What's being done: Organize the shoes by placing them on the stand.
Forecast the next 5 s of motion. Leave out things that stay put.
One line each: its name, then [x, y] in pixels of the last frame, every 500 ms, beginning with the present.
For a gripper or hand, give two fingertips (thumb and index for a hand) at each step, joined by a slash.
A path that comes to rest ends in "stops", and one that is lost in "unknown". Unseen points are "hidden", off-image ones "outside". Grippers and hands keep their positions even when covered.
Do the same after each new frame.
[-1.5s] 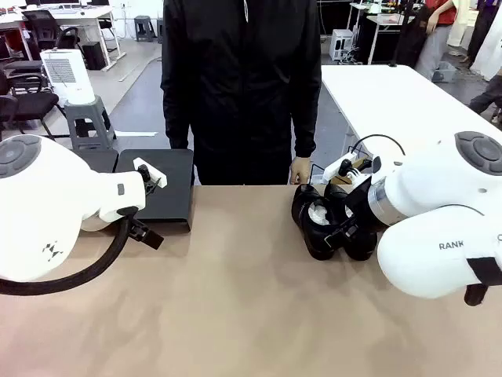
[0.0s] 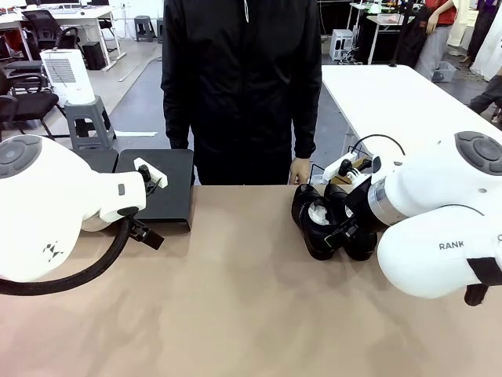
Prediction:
black leather shoe: hidden hidden hidden [399, 220] [399, 220] [400, 210] [375, 173] [313, 116] [277, 93] [274, 96] [273, 94]
hand on the right: [292, 183]/[301, 185] [299, 181]/[307, 184] [306, 179]/[313, 182] [332, 181]/[352, 183] [369, 197]/[408, 193] [376, 202]/[409, 190] [354, 169]/[380, 160] [292, 126]/[317, 128] [262, 108]/[284, 112] [277, 94]/[279, 116] [287, 85]/[277, 111]
robot's left gripper: [159, 244]/[131, 225] [151, 223]/[120, 206] [95, 203]/[66, 193] [60, 204]/[32, 198] stops
robot's right gripper: [355, 220]/[329, 241] [370, 198]/[342, 216] [458, 184]/[433, 197] outside outside outside outside outside [427, 190]/[393, 204] [394, 177]/[360, 191] [392, 180]/[358, 192]

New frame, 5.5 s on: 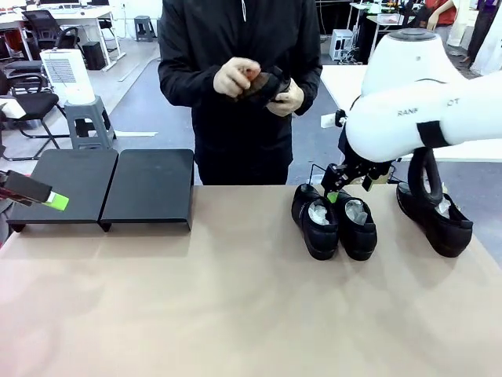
black leather shoe: [315, 221] [315, 221] [315, 221] [315, 221] [315, 221] [315, 221] [311, 219] [306, 217] [303, 219] [287, 237] [252, 273]
black leather shoe: [267, 88] [272, 83] [275, 77] [274, 74] [269, 76] [258, 81] [263, 94] [268, 108] [271, 117] [268, 120] [265, 126]
wooden shoe brush: [252, 82] [260, 69] [261, 63] [253, 65] [250, 63] [245, 59] [247, 77] [248, 95] [251, 104] [256, 103] [261, 103]
hand on the left: [249, 72]/[260, 68] [261, 59]/[277, 53] [262, 51]/[277, 44] [254, 54]/[265, 45] [249, 54]/[261, 46] [240, 52]/[253, 47] [246, 67]/[258, 68] [251, 82]/[262, 89] [258, 90]/[268, 100] [262, 88]/[272, 100] [263, 89]/[272, 101]
hand on the right: [285, 82]/[275, 97] [290, 78]/[277, 95] [294, 74]/[279, 91] [293, 73]/[277, 88] [286, 75]/[273, 92] [269, 78]/[268, 101] [271, 79]/[272, 107] [272, 81]/[277, 113] [272, 81]/[278, 118] [271, 85]/[278, 120] [271, 92]/[283, 122]
robot's right gripper: [364, 190]/[331, 199] [357, 191]/[324, 194] [347, 208]/[324, 208] [342, 216]/[320, 215] [340, 221]/[318, 219] [334, 223]/[316, 222] [332, 224]/[328, 224] [330, 224]/[328, 224] [310, 221]/[308, 221] [316, 226]/[315, 226] [266, 281]/[264, 281]

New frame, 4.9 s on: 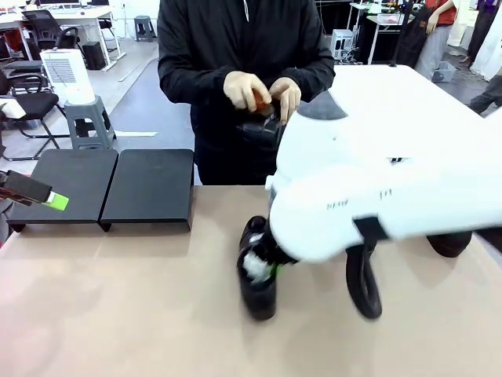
black leather shoe: [257, 268] [229, 295] stops
black leather shoe: [264, 127] [266, 123] [266, 122] [271, 111] [277, 91] [288, 89] [289, 91] [290, 88] [294, 86] [298, 87] [302, 87]
wooden shoe brush: [260, 103] [265, 102] [271, 111] [262, 114] [259, 88] [270, 77] [271, 70] [270, 69] [266, 68] [263, 75] [260, 83]
hand on the left: [261, 90]/[270, 101] [269, 88]/[279, 99] [277, 94]/[288, 108] [265, 98]/[274, 114] [260, 79]/[267, 89] [266, 71]/[278, 67] [266, 61]/[280, 57] [264, 60]/[278, 56] [261, 59]/[276, 54] [259, 66]/[273, 62] [256, 74]/[270, 71]
hand on the right: [271, 93]/[283, 123] [275, 88]/[284, 119] [277, 88]/[286, 119] [273, 93]/[288, 116] [283, 77]/[286, 101] outside outside outside [279, 82]/[266, 90] [288, 85]/[272, 99] [298, 88]/[278, 108]
robot's left gripper: [63, 205]/[34, 200] [63, 205]/[34, 200] [63, 205]/[34, 200] [63, 205]/[34, 200] [63, 205]/[34, 200] [63, 205]/[34, 200] [63, 205]/[34, 200] [125, 199]/[90, 190] [137, 205]/[100, 195] [231, 292]/[184, 281] [242, 301]/[194, 290]
robot's right gripper: [278, 268]/[276, 267] [245, 304]/[243, 304] [260, 304]/[241, 303] [274, 291]/[234, 288] [278, 293]/[234, 290] [277, 293]/[233, 290] [382, 277]/[332, 274] [462, 260]/[406, 248] [465, 266]/[408, 255] outside/[484, 272] outside/[489, 274]

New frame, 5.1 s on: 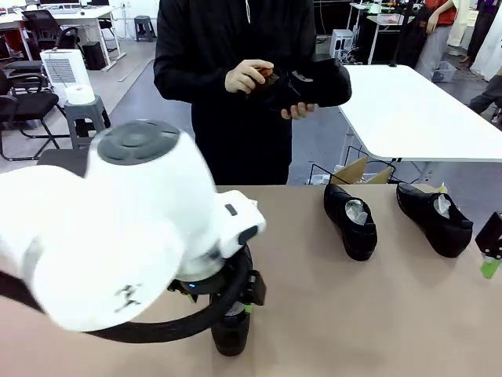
black leather shoe: [231, 296] [231, 296] [231, 296] [232, 296] [236, 296] [232, 295] [214, 288] [165, 275] [98, 230] [66, 204] [42, 183]
black leather shoe: [302, 85] [302, 85] [304, 86] [308, 86] [307, 83] [308, 79] [299, 85] [296, 93] [300, 95] [298, 92] [294, 87]
wooden shoe brush: [264, 81] [270, 82] [277, 79] [273, 84] [279, 70] [271, 73] [274, 66] [289, 68] [287, 77] [279, 79] [270, 79]
hand on the left: [260, 71]/[273, 66] [274, 74]/[287, 69] [281, 69]/[295, 64] [272, 76]/[286, 72] [275, 62]/[289, 56] [267, 64]/[281, 60] [274, 52]/[288, 45] [295, 55]/[312, 53] [294, 65]/[308, 64] [282, 69]/[296, 68] [267, 72]/[281, 71]
hand on the right: [302, 90]/[283, 111] [316, 94]/[296, 118] [320, 94]/[299, 118] [317, 92]/[294, 115] [300, 83]/[280, 98] [301, 83]/[282, 87] [296, 88]/[276, 106] [316, 97]/[295, 119] [320, 99]/[299, 120] [305, 96]/[293, 115] [284, 91]/[284, 109]
robot's left gripper: [248, 306]/[199, 295] [285, 302]/[235, 297] [283, 307]/[237, 305] [286, 308]/[248, 307] [268, 310]/[254, 310] [253, 310]/[251, 310] [234, 299]/[232, 298] [181, 288]/[179, 288] [124, 256]/[122, 256] [31, 202]/[29, 201] [34, 204]/[32, 204]

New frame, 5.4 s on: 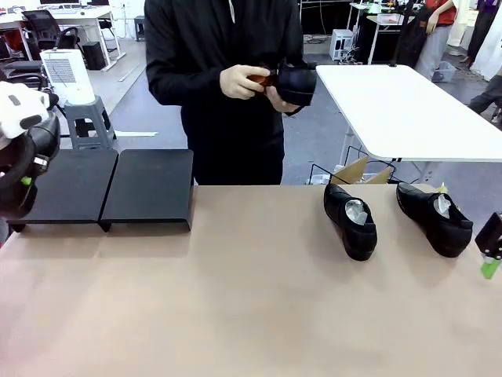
black leather shoe: [24, 166] [31, 166] [38, 167] [40, 171] [42, 176] stops
black leather shoe: [292, 82] [292, 93] [293, 104] [343, 159] [394, 214] [399, 220] stops
wooden shoe brush: [262, 79] [238, 96] [215, 113] [229, 119] [242, 124] [244, 124] [241, 126] [216, 115] [211, 119] [221, 119] [230, 119]
hand on the left: [256, 74]/[269, 73] [236, 88]/[245, 94] [216, 102]/[221, 115] [231, 108]/[233, 123] [246, 114]/[246, 130] [248, 114]/[248, 130] [244, 115]/[245, 131] [215, 105]/[219, 120] [210, 109]/[215, 125] [220, 109]/[223, 125] [231, 108]/[232, 124]
hand on the right: [268, 88]/[277, 104] [273, 92]/[274, 110] [277, 97]/[271, 116] [330, 145]/[342, 157] [383, 192]/[413, 197] [391, 197]/[415, 200] [375, 167]/[390, 174] [291, 176]/[298, 181] [287, 175]/[293, 178] [335, 184]/[353, 185] [384, 193]/[413, 193]
robot's left gripper: [27, 179]/[25, 178] [41, 171]/[39, 170] [41, 178]/[39, 178] [43, 181]/[42, 181] [49, 182]/[41, 181] [57, 177]/[27, 172] [55, 172]/[16, 167] [57, 176]/[16, 173] [59, 177]/[16, 176] [60, 179]/[18, 178] [119, 219]/[79, 222]
robot's right gripper: outside/[489, 274] outside/[489, 274] outside/[489, 274] outside/[489, 274] outside/[489, 274] outside/[489, 274] outside outside outside stops

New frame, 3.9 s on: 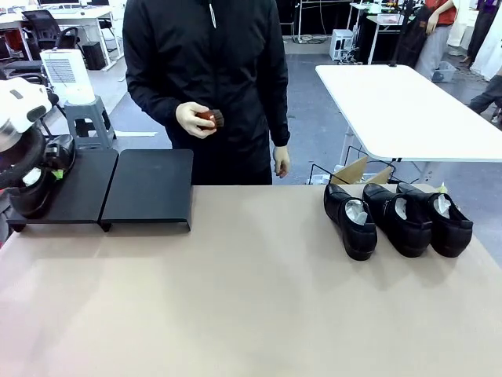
black leather shoe: [436, 219] [436, 219] [436, 219] [425, 210] [368, 164] [312, 118] [284, 103] [263, 97] [260, 98] [264, 99] [264, 94]
wooden shoe brush: [209, 119] [219, 119] [228, 119] [235, 118] [227, 114] [220, 111] [226, 99] [235, 86] [248, 84] [254, 84] [251, 80]
hand on the left: [208, 109]/[213, 125] [218, 109]/[222, 125] [229, 108]/[230, 124] [235, 107]/[236, 123] [227, 103]/[230, 119] [220, 100]/[225, 115] [224, 89]/[232, 97] [232, 76]/[242, 75] [246, 74]/[256, 69] [252, 76]/[260, 69] [248, 72]/[256, 65]
hand on the right: [277, 173]/[281, 177] [325, 182]/[341, 184] [374, 191]/[401, 191] [402, 190]/[435, 191] [352, 145]/[367, 162] [301, 101]/[298, 132] [286, 91]/[273, 122] [279, 89]/[259, 117] [280, 90]/[260, 118] [281, 91]/[266, 120] [278, 92]/[266, 117]
robot's left gripper: [59, 175]/[16, 174] [60, 179]/[18, 178] [109, 209]/[69, 211] [119, 222]/[76, 227] [124, 225]/[83, 228] stops
robot's right gripper: outside outside outside outside outside outside outside/[491, 319] [446, 245]/[399, 254] [447, 242]/[398, 250] [387, 222]/[347, 226] [357, 209]/[321, 213]

